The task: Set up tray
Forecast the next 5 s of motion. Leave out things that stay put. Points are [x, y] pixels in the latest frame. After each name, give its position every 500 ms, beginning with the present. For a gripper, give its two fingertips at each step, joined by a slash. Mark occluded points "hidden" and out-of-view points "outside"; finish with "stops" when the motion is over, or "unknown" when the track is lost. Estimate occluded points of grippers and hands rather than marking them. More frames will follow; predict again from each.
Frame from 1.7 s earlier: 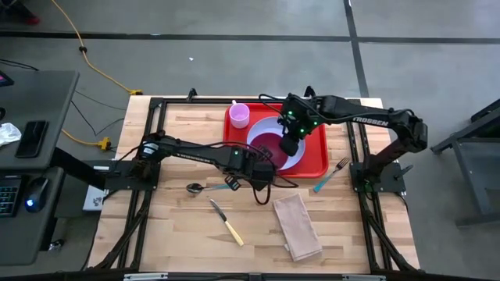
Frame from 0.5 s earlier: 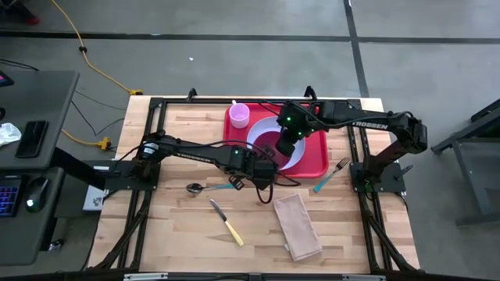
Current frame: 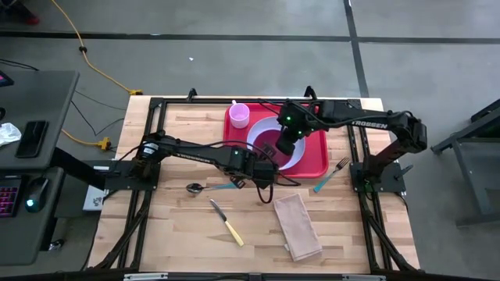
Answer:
magenta bowl: [272, 149] [277, 149] [281, 147] [281, 141] [276, 138] [271, 137] [271, 135] [272, 138] stops
robot's left gripper: [260, 161]/[258, 163] [261, 158]/[258, 161] [241, 153]/[240, 157] [229, 143]/[230, 147] [213, 121]/[215, 125] [200, 115]/[203, 119] [213, 135]/[215, 140] [215, 142]/[217, 147] [221, 143]/[223, 147] [224, 145]/[226, 150] [227, 146]/[227, 151]
robot's right gripper: [285, 134]/[285, 134] [289, 134]/[289, 134] [289, 131]/[289, 131] [289, 125]/[289, 125] [287, 122]/[287, 122] [280, 124]/[280, 124] [281, 122]/[281, 122] [281, 129]/[281, 129] [284, 127]/[284, 127] stops

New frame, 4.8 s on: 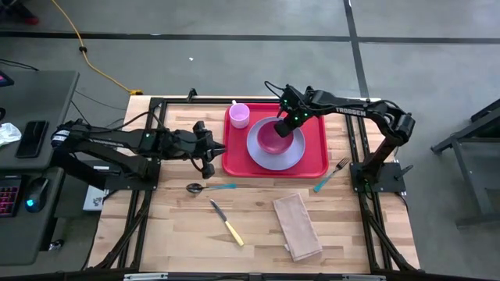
robot's left gripper: [226, 146]/[227, 150] [226, 147]/[227, 151] [226, 147]/[227, 151] [226, 147]/[227, 151] [226, 147]/[227, 152] [225, 153]/[226, 157] [222, 162]/[222, 167] stops
robot's right gripper: [285, 126]/[285, 126] [287, 130]/[287, 130] [286, 132]/[286, 132] [286, 132]/[286, 132] [286, 129]/[288, 128] [293, 120]/[295, 118] [307, 141]/[308, 140] [306, 175]/[307, 172] [303, 192]/[304, 188] [300, 199]/[299, 194] [295, 202]/[293, 195]

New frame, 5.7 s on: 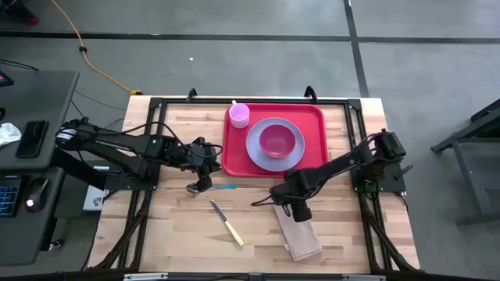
folded pale pink napkin: [298, 227] [298, 227] [298, 227] [300, 227] [302, 221] [304, 207] [308, 188] [311, 174] [314, 159] [315, 149] [314, 144]
robot's right gripper: [293, 205]/[291, 196] [293, 206]/[292, 199] [293, 203]/[293, 203] [298, 202]/[298, 202] [303, 194]/[303, 194] [312, 184]/[312, 184] [315, 165]/[315, 165] [318, 150]/[318, 150] [321, 136]/[321, 136] [324, 126]/[324, 126] [317, 125]/[317, 125]

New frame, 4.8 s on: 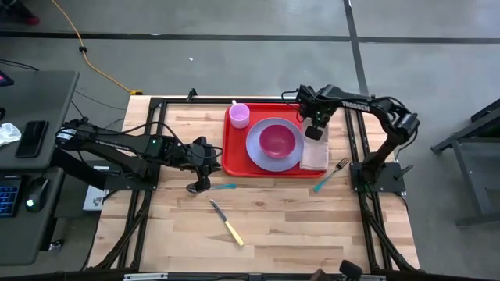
robot's right gripper: [320, 124]/[320, 124] [313, 125]/[313, 125] [313, 127]/[313, 127] [312, 128]/[312, 128] [311, 128]/[311, 128] [312, 129]/[313, 127] [312, 128]/[316, 122] [312, 138]/[316, 133] [309, 137]/[312, 132] [306, 136]/[309, 131] [303, 136]/[306, 131]

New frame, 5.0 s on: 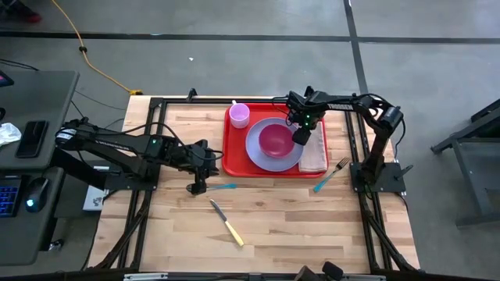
robot's right gripper: [303, 136]/[306, 131] [302, 137]/[305, 132] [304, 131]/[307, 126] [311, 128]/[314, 124] [309, 129]/[312, 124] [308, 131]/[311, 126] [305, 130]/[309, 125] [306, 129]/[310, 125] [310, 131]/[313, 127] [316, 147]/[320, 143] [313, 144]/[317, 140]

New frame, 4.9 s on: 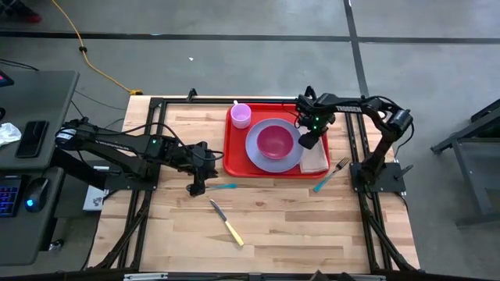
robot's right gripper: [312, 143]/[316, 139] [315, 144]/[319, 140] [312, 158]/[316, 154] [310, 165]/[313, 161] [306, 167]/[310, 163] [307, 165]/[310, 161] [314, 159]/[319, 155] [325, 164]/[330, 161] [329, 173]/[334, 170] [328, 175]/[332, 171] [328, 183]/[333, 181]

